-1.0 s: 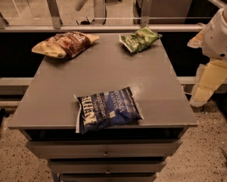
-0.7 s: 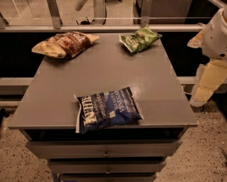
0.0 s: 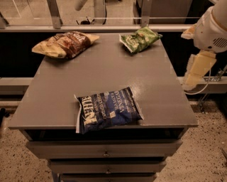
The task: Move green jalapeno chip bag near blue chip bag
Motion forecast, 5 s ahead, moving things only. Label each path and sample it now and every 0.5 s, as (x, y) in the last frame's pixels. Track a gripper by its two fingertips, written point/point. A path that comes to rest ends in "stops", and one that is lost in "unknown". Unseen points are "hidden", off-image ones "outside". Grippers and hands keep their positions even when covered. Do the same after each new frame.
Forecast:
green jalapeno chip bag: (139, 40) (139, 40) (139, 40) (139, 40) (139, 40) (139, 40) (138, 39) (135, 38) (132, 37) (132, 38) (131, 40)
robot gripper: (187, 88)/(182, 36) (182, 68)/(183, 19) (178, 61)/(182, 14) (171, 58)/(178, 15) (156, 52)/(172, 17) (149, 50)/(167, 24) (144, 48)/(162, 29) (141, 47)/(155, 32) (138, 45)/(149, 34) (141, 43)/(148, 35) (144, 40)/(148, 36)

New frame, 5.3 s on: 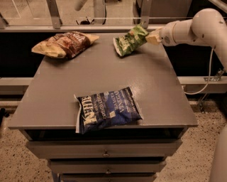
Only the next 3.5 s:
green jalapeno chip bag: (131, 41) (129, 52) (128, 63) (126, 73) (125, 80) (127, 83) stops
blue chip bag: (107, 110) (107, 110) (107, 110) (107, 111) (105, 112) (103, 113) stops
robot gripper: (146, 39)/(148, 36) (147, 47)/(149, 42) (148, 55)/(150, 48) (148, 65)/(149, 57) (147, 72)/(148, 63) (147, 80)/(144, 64) (157, 86)/(153, 54) (167, 90)/(164, 44)

